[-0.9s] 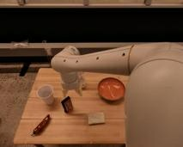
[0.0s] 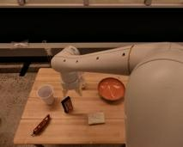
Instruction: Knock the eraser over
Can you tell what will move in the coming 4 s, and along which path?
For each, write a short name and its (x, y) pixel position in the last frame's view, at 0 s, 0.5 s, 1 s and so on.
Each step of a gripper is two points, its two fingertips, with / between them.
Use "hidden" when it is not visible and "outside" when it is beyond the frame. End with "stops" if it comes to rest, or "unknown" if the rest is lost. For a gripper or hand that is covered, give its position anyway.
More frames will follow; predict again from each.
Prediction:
black eraser with label: (67, 105) (67, 105) (67, 105) (67, 105) (67, 105) (67, 105) (68, 106) (71, 109) (76, 116)
robot's right gripper: (64, 98)/(81, 96) (64, 98)/(81, 96) (63, 98)/(81, 96) (63, 98)/(81, 96) (59, 100)/(77, 98) (59, 101)/(75, 100) (61, 102)/(77, 101) (69, 104)/(85, 104) (77, 105)/(93, 106)

